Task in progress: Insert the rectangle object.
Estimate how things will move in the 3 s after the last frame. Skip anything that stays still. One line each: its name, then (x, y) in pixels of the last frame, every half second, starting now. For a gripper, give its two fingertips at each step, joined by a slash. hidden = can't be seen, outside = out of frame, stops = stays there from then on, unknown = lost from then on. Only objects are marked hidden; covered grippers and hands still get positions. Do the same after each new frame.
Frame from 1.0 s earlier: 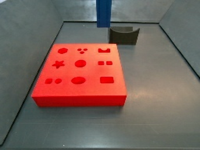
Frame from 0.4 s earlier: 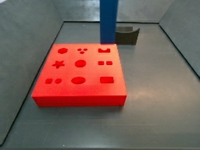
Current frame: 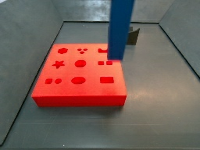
blue rectangular block: (120, 26) (126, 48) (113, 52) (111, 62) (111, 68) (109, 68) (109, 69)
gripper: outside (138, 36)/(117, 36) (123, 44)/(105, 44) (119, 56)/(102, 55) (119, 61)/(103, 60) (117, 62)/(101, 61) (117, 62)/(101, 62)

